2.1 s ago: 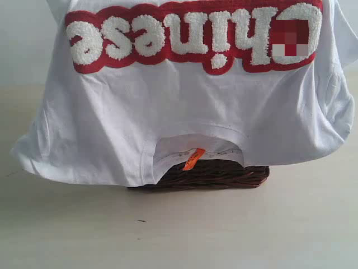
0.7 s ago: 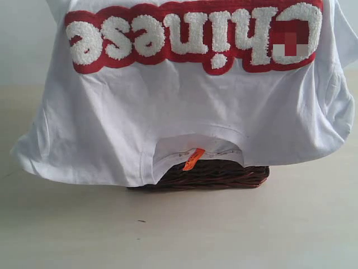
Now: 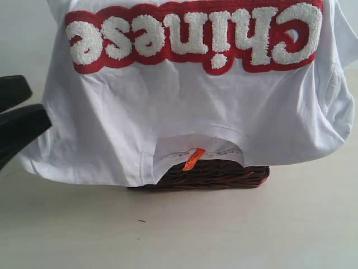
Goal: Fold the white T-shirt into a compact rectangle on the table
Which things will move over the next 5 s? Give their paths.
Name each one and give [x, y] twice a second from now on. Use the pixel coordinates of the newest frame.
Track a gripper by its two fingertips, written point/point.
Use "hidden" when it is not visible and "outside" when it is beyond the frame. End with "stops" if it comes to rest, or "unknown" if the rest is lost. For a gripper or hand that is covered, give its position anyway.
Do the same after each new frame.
white T-shirt with red lettering: [190, 84] [193, 81] [191, 83] [189, 81] [205, 55] hidden hidden [59, 118] [81, 87] [69, 68] [25, 70]
dark brown wicker basket: [191, 91] [191, 91] [191, 91] [191, 91] [185, 92] [162, 99] [150, 102] [150, 102] [150, 102] [150, 97] [150, 90]
robot's left gripper: [33, 86]/[53, 117] [62, 68]/[93, 95] [54, 65]/[88, 96] [85, 79]/[86, 80] outside outside stops
robot's right gripper: outside outside outside outside outside outside outside outside outside [192, 162]/[192, 162] [137, 121]/[137, 121]

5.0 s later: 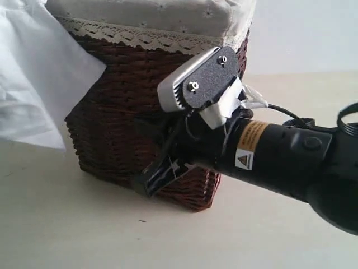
white T-shirt with red lettering: [25, 70] [20, 67] [4, 53] [7, 66] [5, 71] [7, 68] [48, 71] [131, 78] [159, 91] [187, 104] [187, 121]
dark brown wicker basket: [150, 90] [175, 76] [174, 72] [178, 56] [178, 49] stops
robot's right gripper: [137, 121]/[137, 121] [221, 71]/[221, 71] [178, 102]/[178, 101] [187, 71]/[187, 71] [187, 65]/[187, 65] [193, 80]/[193, 80] [154, 37]/[154, 37] outside outside outside outside

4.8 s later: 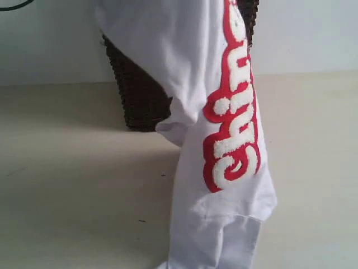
white T-shirt with red lettering: [204, 112] [161, 136] [118, 159] [116, 169] [111, 160] [117, 170] stops
robot's left gripper: outside [42, 74]/[44, 73] [9, 73]/[28, 62] [74, 99]/[84, 75] [16, 62]/[48, 56] [43, 79]/[69, 82] [83, 82]/[96, 99] [32, 135]/[48, 156] [42, 165]/[51, 187] [53, 159]/[64, 180] [58, 170]/[58, 171]
robot's right gripper: outside outside [270, 4]/[270, 4] [269, 11]/[269, 11] [268, 14]/[269, 14] [268, 14]/[269, 14] [268, 19]/[268, 19] [268, 20]/[268, 20] stops

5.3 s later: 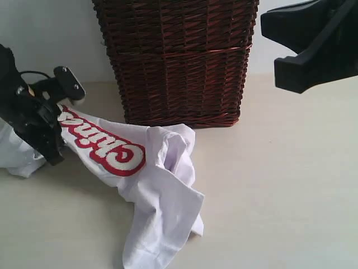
white T-shirt with red lettering: [119, 171] [117, 180] [116, 190] [116, 190] [116, 190] [116, 192] [115, 191] [120, 179] [116, 183] [115, 188] [117, 189]
robot's left gripper: [61, 144]/[61, 145] [59, 85]/[59, 85] outside [41, 107]/[41, 155] [56, 138]/[52, 185] [65, 158]/[59, 193] [63, 186]/[62, 189] [76, 99]/[77, 102] [70, 113]/[70, 116] [66, 117]/[66, 121] [67, 123]/[67, 126]
robot's right gripper: [268, 22]/[268, 22] [264, 36]/[265, 36] [242, 84]/[242, 83] [242, 84]/[242, 83] [242, 84]/[242, 84] [242, 84]/[242, 84] [242, 84]/[243, 84] [256, 76]/[256, 76] [147, 203]/[166, 176] outside/[126, 238] [186, 167]/[205, 150]

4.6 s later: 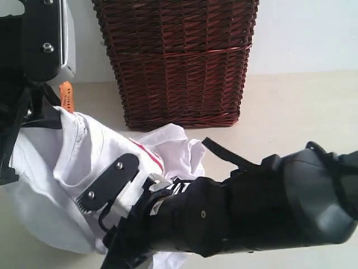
white T-shirt with red lettering: [115, 189] [117, 189] [120, 190] [122, 191] [122, 191] [123, 191] [123, 190] [122, 190] [134, 192] [141, 196] [140, 197]
robot's left gripper: [66, 118]/[66, 122] [68, 125]/[68, 129] [68, 143]/[68, 147] [71, 139]/[71, 143] [72, 139]/[72, 142] [73, 138]/[73, 141] [74, 138]/[74, 141] [76, 137]/[76, 141] [79, 110]/[104, 162] [80, 239]/outside outside
robot's right gripper: [104, 245]/[127, 218] [202, 159]/[220, 142] [188, 197]/[204, 172] [137, 254]/[159, 214] [182, 188]/[188, 181] [197, 217]/[200, 212] [151, 199]/[171, 174] [181, 179]/[182, 178] [227, 147]/[228, 146] [243, 140]/[244, 140] [244, 140]/[245, 139]

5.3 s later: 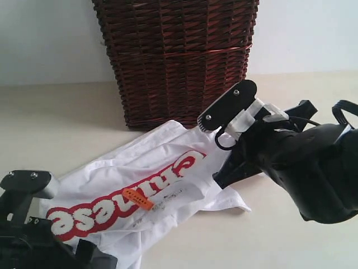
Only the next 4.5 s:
white T-shirt with red lettering: [140, 197] [154, 190] [218, 117] [255, 89] [264, 101] [245, 153] [221, 210] stops
robot's left gripper: [72, 256]/[115, 268] [108, 260]/[110, 261] [115, 91]/[116, 93] outside [209, 37]/[209, 39] [121, 69]/[116, 91] [85, 65]/[84, 88] [91, 99]/[92, 124] [108, 126]/[108, 127] [120, 142]/[120, 143]
robot's right gripper: [244, 138]/[245, 137] [244, 131]/[246, 130] outside outside outside [222, 110]/[224, 108] outside [130, 222]/[160, 192] [244, 129]/[245, 129] [258, 137]/[258, 137]

